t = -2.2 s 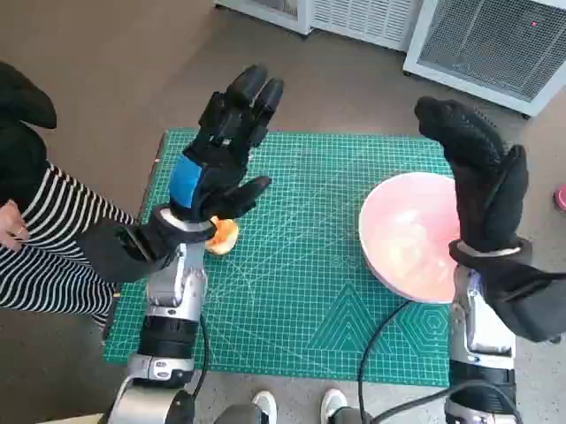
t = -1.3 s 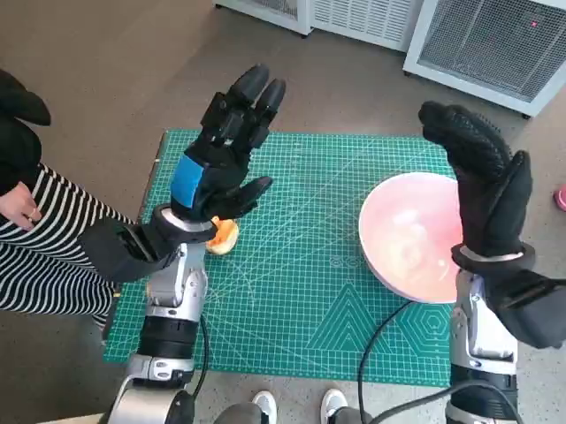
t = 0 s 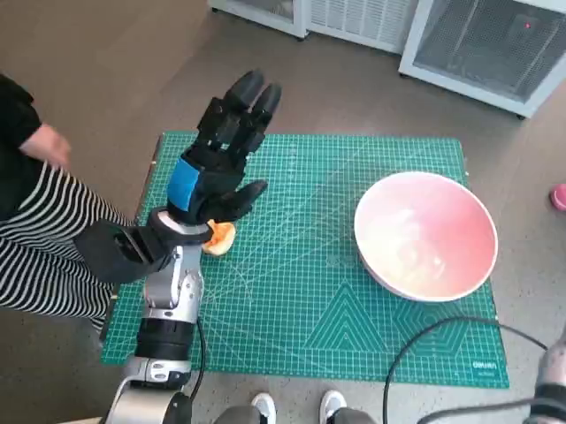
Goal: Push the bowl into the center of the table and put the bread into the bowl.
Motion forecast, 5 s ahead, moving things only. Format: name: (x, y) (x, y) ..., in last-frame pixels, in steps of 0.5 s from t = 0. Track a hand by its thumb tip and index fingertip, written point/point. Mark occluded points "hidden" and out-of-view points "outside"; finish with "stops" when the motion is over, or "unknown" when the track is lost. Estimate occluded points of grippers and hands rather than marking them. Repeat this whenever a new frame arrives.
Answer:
pink bowl: (430, 238) (430, 238) (430, 238) (422, 233) (406, 226) (376, 223) (354, 223) (339, 224) (324, 224) (318, 224) (318, 224)
left robot hand: (265, 184)/(259, 72) (262, 185)/(257, 74) (257, 182)/(251, 73) (254, 181)/(246, 71) (250, 181)/(241, 73) (249, 183)/(239, 76) (247, 184)/(236, 78) (246, 185)/(234, 79) (244, 186)/(231, 81) (242, 186)/(229, 81) (236, 187)/(226, 81)
right robot hand: outside outside (564, 199)/(548, 189) (542, 191)/(506, 180) (514, 183)/(473, 172) (480, 173)/(440, 163) (459, 167)/(420, 158) (448, 163)/(409, 155) (437, 159)/(398, 152) (466, 150)/(410, 133) (517, 145)/(432, 108)
human hand on the left: (68, 153)/(67, 170) (86, 119)/(84, 139) (100, 92)/(98, 111) outside outside outside outside outside outside outside outside

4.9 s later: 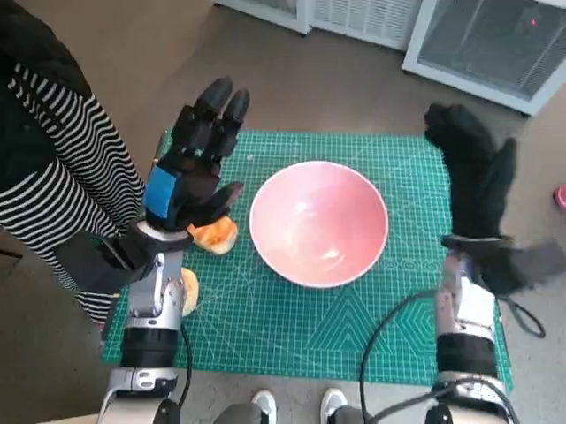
oblong striped bread: (205, 227) (205, 227) (205, 227) (205, 227) (205, 227) (205, 225) (204, 220) (211, 177) (218, 133) (295, 157) (329, 201)
left robot hand: (241, 185)/(227, 79) (215, 193)/(223, 87) (179, 206)/(219, 125) (180, 224)/(229, 162) (191, 237)/(238, 190) (196, 241)/(237, 204) (196, 239)/(233, 211) (201, 200)/(244, 167) (205, 160)/(255, 124) (274, 179)/(333, 146) (310, 213)/(361, 193)
right robot hand: (511, 140)/(432, 108) (539, 169)/(429, 110) (545, 178)/(431, 117) (539, 176)/(426, 118) (535, 174)/(423, 119) (537, 177)/(425, 122) (540, 181)/(429, 125) (542, 181)/(430, 124) (543, 180)/(432, 124) (542, 180)/(432, 125) (548, 186)/(434, 130)

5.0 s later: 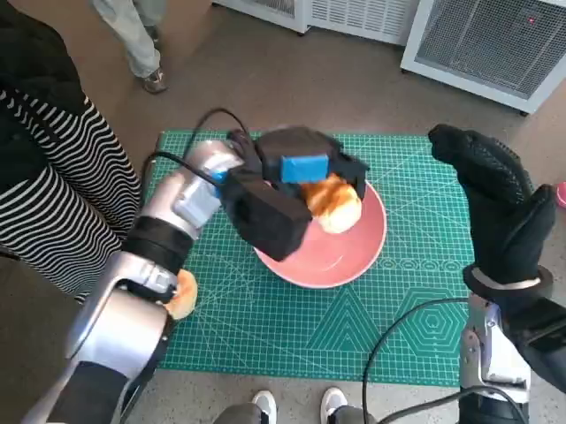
oblong striped bread: (329, 201) (323, 211) (316, 221) (311, 230) stops
round bread bun: (173, 291) (173, 291) (173, 291) (173, 291) (173, 291) (173, 291) (173, 291) (173, 291) (177, 288) (177, 279) (204, 238)
left robot hand: (310, 213)/(361, 193) (279, 217)/(342, 183) (248, 221)/(323, 173) (213, 233)/(296, 173) (157, 274)/(238, 210) (141, 302)/(216, 234) (145, 317)/(214, 253) (164, 325)/(220, 269) (173, 317)/(226, 271) (175, 304)/(213, 279) (203, 263)/(236, 246)
right robot hand: (548, 186)/(434, 130) (553, 187)/(438, 129) (557, 187)/(442, 129) (559, 187)/(443, 128) (550, 183)/(434, 128) (550, 179)/(432, 126) (555, 178)/(435, 126) (559, 179)/(440, 126) stops

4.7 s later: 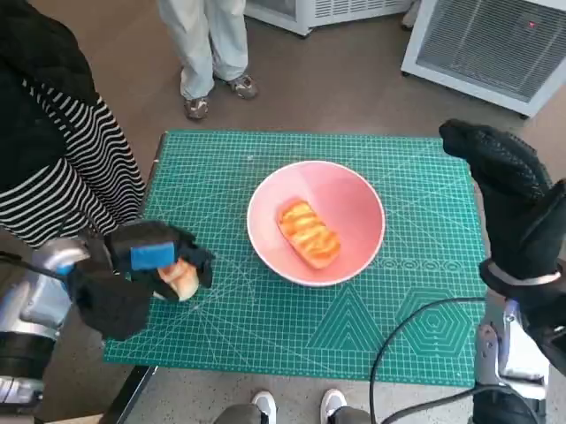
round bread bun: (177, 276) (223, 213) (286, 170) (341, 172) (331, 183) (337, 197) (343, 211) (345, 212) stops
left robot hand: (176, 299)/(208, 283) (221, 240)/(255, 222) (285, 198)/(319, 185) (336, 199)/(366, 192) (324, 203)/(364, 193) (319, 202)/(370, 165) (314, 201)/(376, 138) (297, 199)/(336, 116) (279, 197)/(297, 95) (270, 197)/(275, 84) (267, 197)/(264, 79)
right robot hand: (564, 181)/(445, 125) (560, 183)/(440, 127) (555, 182)/(436, 127) (551, 183)/(434, 128) (557, 184)/(439, 129) (561, 178)/(441, 123) (564, 171)/(444, 117) (563, 154)/(441, 100) (561, 136)/(439, 82) (550, 132)/(433, 79) (533, 137)/(426, 87)

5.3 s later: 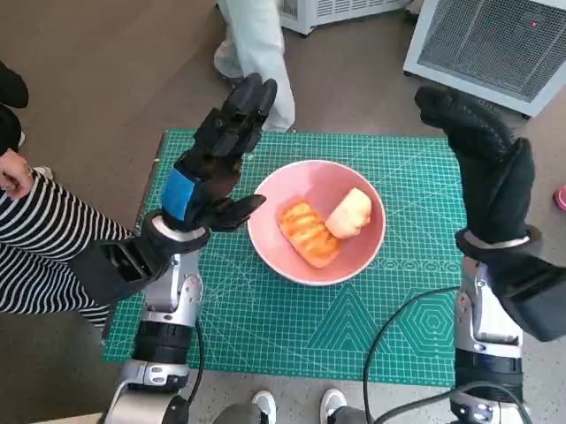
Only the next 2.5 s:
left robot hand: (264, 198)/(257, 76) (263, 196)/(253, 77) (261, 188)/(247, 72) (261, 185)/(247, 69) (262, 182)/(247, 65) (263, 179)/(248, 62)
right robot hand: (523, 140)/(421, 91) (518, 142)/(420, 95) (516, 140)/(418, 95) (512, 141)/(414, 96) (507, 142)/(409, 98) (502, 143)/(404, 100)
human hand on the right: outside (281, 14)/(274, 21) (368, 41)/(359, 49) outside outside outside

